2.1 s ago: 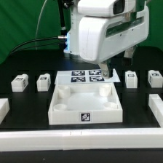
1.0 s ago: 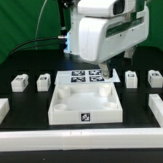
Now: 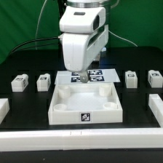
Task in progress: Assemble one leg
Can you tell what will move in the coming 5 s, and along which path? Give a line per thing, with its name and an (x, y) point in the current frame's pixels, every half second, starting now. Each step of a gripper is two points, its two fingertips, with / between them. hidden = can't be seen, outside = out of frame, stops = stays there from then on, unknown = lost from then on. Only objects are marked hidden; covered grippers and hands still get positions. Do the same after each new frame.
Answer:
white square tabletop: (85, 103) (85, 103) (85, 103) (85, 103) (85, 103) (84, 103) (83, 102) (86, 103) (103, 107) (117, 111) (119, 113)
gripper: (86, 80)/(94, 69) (86, 82)/(91, 70) (86, 85)/(85, 76) (88, 90)/(87, 79) (88, 94)/(87, 83) (88, 90)/(88, 86) (87, 89)/(87, 88) (87, 89)/(87, 88) (104, 92)/(104, 91) (119, 96)/(119, 95) (120, 98)/(119, 97)

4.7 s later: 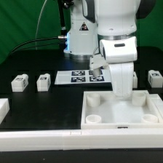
gripper: (120, 97)/(119, 96) (120, 98)/(120, 95) (122, 102)/(120, 91) (124, 99)/(121, 88) (121, 88)/(122, 78) (116, 87)/(125, 78) (120, 79)/(142, 74) (133, 77)/(158, 74) (145, 75)/outside (141, 74)/outside (141, 74)/outside

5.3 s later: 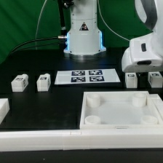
white table leg with markers: (155, 79) (155, 79) (155, 79) (155, 79) (155, 79) (151, 73) (145, 66) (141, 62) (143, 65) (144, 66) (144, 66)
gripper: (145, 75)/outside (145, 76)/outside (146, 78)/outside (145, 81)/outside (151, 80)/(161, 80) (150, 80)/(160, 79) (139, 63)/(149, 62) (137, 62)/(148, 61) (136, 63)/(148, 61) (137, 60)/(149, 58) (137, 63)/(150, 60)

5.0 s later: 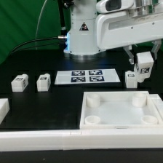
white table leg with markers: (144, 66) (147, 72) (151, 78) (153, 80) (150, 85) (150, 91) (153, 95) (155, 99) (153, 102) (150, 105) (151, 104)
gripper: (137, 63)/(150, 60) (133, 65)/(146, 63) (143, 70)/(157, 67) (145, 73)/(160, 70) (141, 75)/(155, 73) (141, 83)/(156, 81) (141, 88)/(156, 86) (146, 90)/(160, 88) (144, 95)/(158, 93) (143, 97)/(156, 95) (135, 95)/outside

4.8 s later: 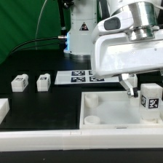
gripper: (137, 96)/outside (135, 95)/outside (134, 93)/outside (138, 91)/outside (138, 89)/outside (139, 89)/outside (132, 95)/outside (138, 96)/outside (144, 95)/(159, 92) (144, 94)/(160, 93) (146, 93)/(160, 95)

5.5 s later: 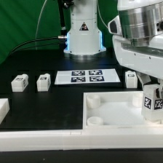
gripper: (151, 92)/(161, 96) (143, 92)/outside (138, 96)/outside (136, 100)/outside (145, 97)/(160, 94) (145, 97)/(159, 94) (143, 96)/(159, 96) (144, 95)/(156, 97) (150, 94)/(157, 98) (149, 92)/(159, 101) (141, 96)/outside

